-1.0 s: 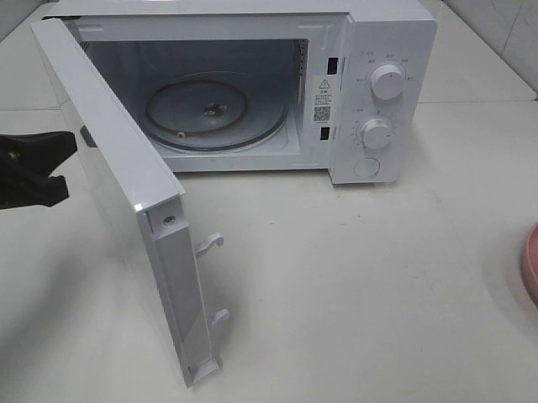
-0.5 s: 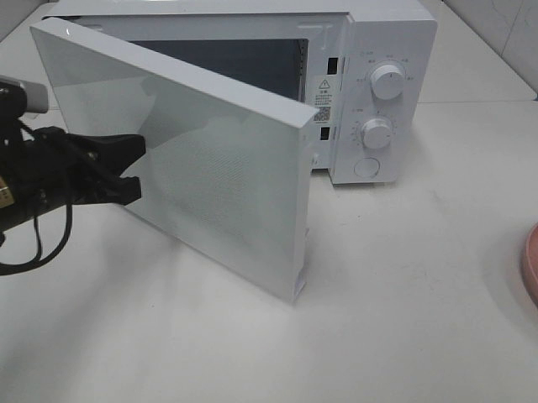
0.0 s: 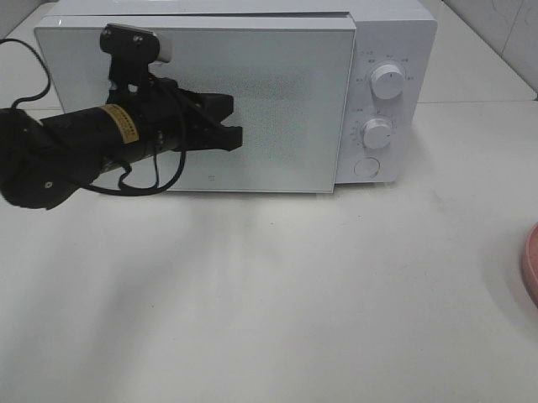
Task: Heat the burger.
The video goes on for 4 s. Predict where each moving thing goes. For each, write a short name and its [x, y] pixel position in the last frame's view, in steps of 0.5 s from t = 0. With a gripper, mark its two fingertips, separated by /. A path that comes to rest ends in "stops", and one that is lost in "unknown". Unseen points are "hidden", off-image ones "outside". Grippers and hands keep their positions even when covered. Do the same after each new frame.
black robot gripper: [233, 105]/[241, 138] [305, 106]/[324, 142] [329, 109]/[355, 136] [338, 160]/[378, 177] [190, 225]/[273, 278] [60, 179]/[151, 217] outside outside outside

